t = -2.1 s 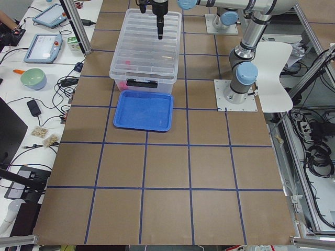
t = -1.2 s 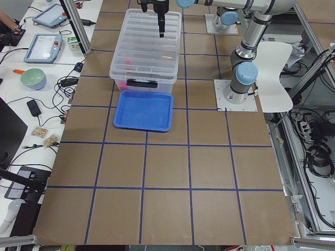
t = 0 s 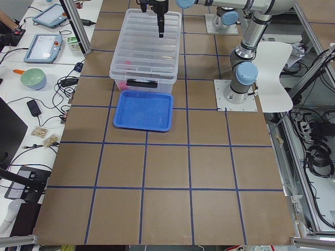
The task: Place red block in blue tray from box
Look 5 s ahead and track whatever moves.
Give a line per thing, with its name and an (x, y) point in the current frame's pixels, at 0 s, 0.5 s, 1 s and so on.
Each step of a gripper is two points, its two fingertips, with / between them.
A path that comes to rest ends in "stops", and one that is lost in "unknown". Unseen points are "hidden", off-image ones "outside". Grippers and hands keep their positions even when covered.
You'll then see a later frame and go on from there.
clear plastic box lid: (148, 44) (148, 43) (148, 42) (148, 41) (149, 39) (149, 35) (150, 31) (151, 27) (151, 25) stops
robot's right gripper: (154, 10)/(156, 3) (153, 12)/(155, 6) (153, 12)/(155, 5) (153, 12)/(154, 5) (153, 10)/(154, 3) (153, 7)/(153, 0) (153, 4)/outside (153, 1)/outside outside outside outside

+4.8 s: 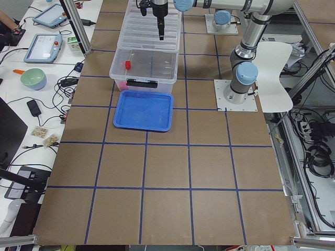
robot's left gripper: (162, 40)/(161, 30) (158, 49)/(159, 39) (155, 62)/(156, 52) (156, 69)/(157, 59) (155, 73)/(156, 63) (154, 75)/(154, 65) (154, 78)/(154, 68) (154, 80)/(154, 70) (153, 83)/(153, 73) (153, 85)/(153, 75) (152, 84)/(152, 79)

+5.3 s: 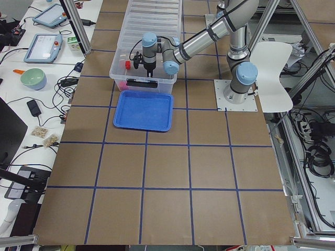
clear plastic box lid: (152, 23) (152, 23) (152, 23) (152, 23) (152, 23) (152, 23) (152, 23) (152, 23) (152, 23) (151, 26) (150, 33)
red block: hidden (150, 64) (149, 72) (146, 84) (143, 97) (142, 105) (141, 113) stops
robot's left gripper: (151, 82)/(151, 78) (151, 73)/(151, 69) (153, 62)/(153, 58) (150, 81)/(151, 76) (145, 100)/(146, 95) (141, 112)/(143, 108) (141, 116)/(143, 110) (141, 112)/(144, 99) (143, 89)/(147, 77) (147, 62)/(150, 52) (153, 52)/(154, 42)
robot's right gripper: outside outside outside outside outside outside outside outside outside (156, 0)/outside (154, 6)/outside

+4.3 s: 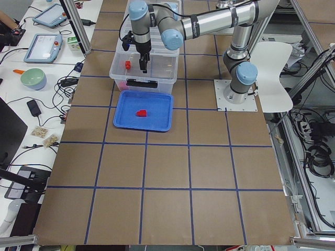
clear plastic box lid: (152, 23) (150, 30) (149, 37) (148, 41) (148, 44) stops
robot's left gripper: (146, 72)/(148, 61) (150, 55)/(152, 45) (155, 47)/(157, 37) (157, 41)/(158, 31) stops
robot's right gripper: outside (155, 3)/outside (154, 8)/(155, 1) (154, 11)/(155, 4) (154, 12)/(154, 5) (151, 3)/outside outside outside outside stops

